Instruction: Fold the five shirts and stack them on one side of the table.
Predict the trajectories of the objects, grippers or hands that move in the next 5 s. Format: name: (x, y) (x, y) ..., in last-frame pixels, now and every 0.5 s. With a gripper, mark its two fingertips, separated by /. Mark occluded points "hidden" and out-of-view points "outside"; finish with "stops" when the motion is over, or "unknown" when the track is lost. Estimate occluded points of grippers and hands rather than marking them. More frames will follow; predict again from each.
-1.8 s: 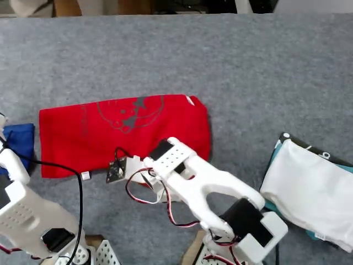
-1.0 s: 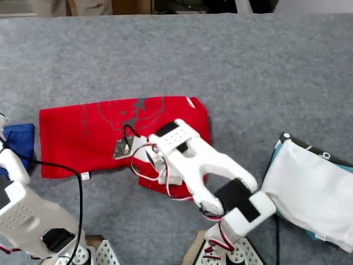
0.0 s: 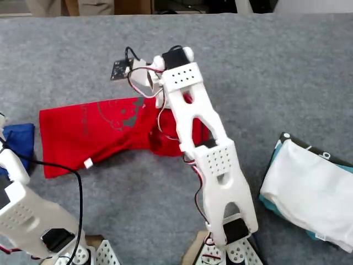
red shirt: (123, 132) (127, 137) (129, 140) (129, 140) (129, 140) (129, 140) (127, 138) (125, 136) (122, 134) stops
right gripper: (166, 114)/(170, 111) (166, 131)/(175, 122) (166, 165)/(178, 152) (167, 194)/(180, 179) (169, 192)/(182, 178) (169, 193)/(180, 180) (166, 178)/(175, 168) (162, 158)/(168, 152) (158, 139)/(162, 135) (152, 125)/(157, 122) (156, 115)/(164, 109)

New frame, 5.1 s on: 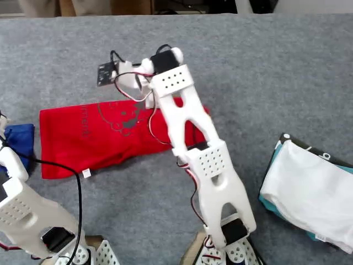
red shirt: (121, 134) (121, 134) (121, 134) (121, 134) (121, 134) (121, 134) (121, 134) (132, 131) (147, 128) (161, 127) (164, 127)
left gripper: (2, 147)/(7, 142) (17, 132)/(23, 126) (32, 133)/(45, 128) (33, 144)/(53, 139) (28, 151)/(48, 148) (36, 151)/(49, 148) (43, 151)/(50, 148) (82, 130)/(88, 129) (130, 116)/(135, 116) (171, 115)/(175, 117) (174, 109)/(184, 110)
right gripper: (157, 113)/(167, 107) (169, 116)/(178, 110) (183, 120)/(190, 116) (184, 121)/(191, 117) (184, 121)/(191, 117) (184, 121)/(191, 117) (184, 121)/(191, 117) (218, 125)/(225, 122) (243, 133)/(250, 131) (247, 136)/(254, 135) (247, 136)/(254, 135)

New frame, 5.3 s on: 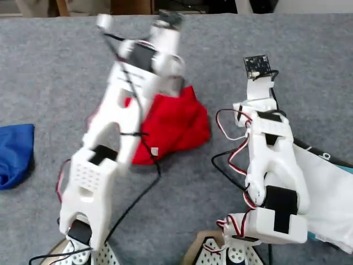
left gripper: (161, 97)/(178, 98) (119, 101)/(133, 101) (76, 105)/(88, 105) (60, 107)/(70, 106) (60, 107)/(70, 106) (60, 107)/(70, 106) (60, 107)/(70, 106) (60, 107)/(70, 106) (71, 106)/(81, 106) (95, 107)/(105, 107) (116, 109)/(127, 109)
right gripper: (247, 136)/(254, 135) (211, 130)/(217, 128) (174, 124)/(179, 121) (173, 124)/(178, 120) (194, 129)/(199, 126) (195, 126)/(200, 122) (175, 123)/(180, 119) (180, 135)/(185, 132) (191, 138)/(196, 134) (194, 130)/(199, 127) (195, 121)/(200, 118)

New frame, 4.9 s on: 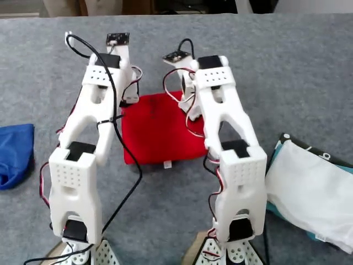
left gripper: (116, 109)/(127, 109) (115, 108)/(126, 108) (113, 104)/(138, 103) (117, 108)/(141, 108) (120, 113)/(144, 113) (129, 113)/(134, 113) (126, 110)/(140, 110) (124, 107)/(145, 107) (119, 105)/(141, 104) (113, 97)/(137, 95) (108, 97)/(132, 95)
right gripper: (194, 123)/(199, 120) (197, 114)/(202, 112) (202, 122)/(214, 116) (194, 129)/(208, 123) (185, 136)/(203, 129) (189, 134)/(194, 130) (191, 131)/(199, 126) (198, 123)/(210, 118) (227, 105)/(251, 89) (259, 114)/(298, 76) (231, 136)/(261, 147)

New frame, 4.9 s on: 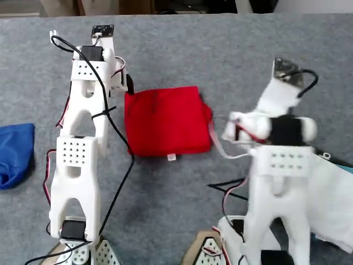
left gripper: (108, 97)/(132, 95) (106, 97)/(130, 95) (106, 101)/(130, 100) (106, 101)/(130, 99) (106, 101)/(130, 99) (106, 101)/(130, 99) (106, 101)/(130, 99) (109, 99)/(132, 97) (116, 103)/(139, 102) (124, 106)/(140, 105) (130, 104)/(136, 104)
right gripper: (238, 139)/(270, 147) (205, 126)/(231, 147) (195, 129)/(220, 151) (193, 137)/(214, 158) (187, 138)/(206, 159) (191, 142)/(202, 153) (196, 144)/(201, 148) stops

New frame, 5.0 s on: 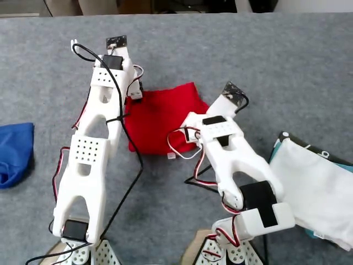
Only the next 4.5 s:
red shirt: (168, 120) (168, 120) (169, 113) (220, 110) (272, 132) (306, 163) (308, 176) (309, 180) stops
left gripper: (130, 104)/(136, 104) (131, 103)/(135, 103) (134, 90)/(138, 90) (180, 93)/(185, 93) (237, 119)/(241, 120) (283, 153)/(288, 154) (286, 163)/(293, 164) (261, 148)/(271, 150) (217, 117)/(228, 119) (172, 86)/(185, 88)
right gripper: (197, 144)/(201, 148) (196, 144)/(200, 147) (195, 133)/(199, 137) (238, 134)/(242, 138) (279, 160)/(283, 164) (307, 194)/(311, 197) (314, 205)/(318, 210) (311, 203)/(317, 210) (304, 193)/(312, 204) (296, 183)/(307, 197)

